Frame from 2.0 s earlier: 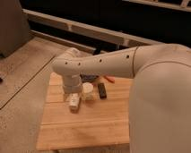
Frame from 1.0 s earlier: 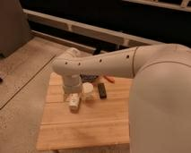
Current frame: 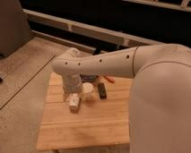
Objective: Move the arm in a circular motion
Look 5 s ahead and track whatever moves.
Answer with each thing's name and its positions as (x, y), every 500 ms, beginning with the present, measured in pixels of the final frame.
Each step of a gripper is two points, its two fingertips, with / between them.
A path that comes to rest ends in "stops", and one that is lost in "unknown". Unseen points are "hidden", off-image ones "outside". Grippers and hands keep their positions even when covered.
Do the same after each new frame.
robot's right gripper: (66, 100)/(85, 98) (67, 98)/(85, 96) (78, 78)/(96, 77) (82, 75)/(99, 74) (67, 71)/(84, 68) (51, 76)/(69, 71) (49, 88)/(68, 82) (72, 93)/(91, 88) (88, 85)/(107, 84) (87, 77)/(104, 75) (70, 76)/(87, 71)

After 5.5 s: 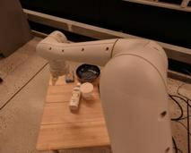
robot's right gripper: (55, 84)/(72, 78) (62, 92)/(80, 86) (79, 90)/(97, 88) (88, 80)/(105, 78) (78, 73)/(94, 70) (58, 76)/(75, 71) (56, 86)/(74, 81) (72, 88)/(90, 85) (87, 81)/(105, 80) (83, 74)/(100, 72) (68, 80)/(86, 74)

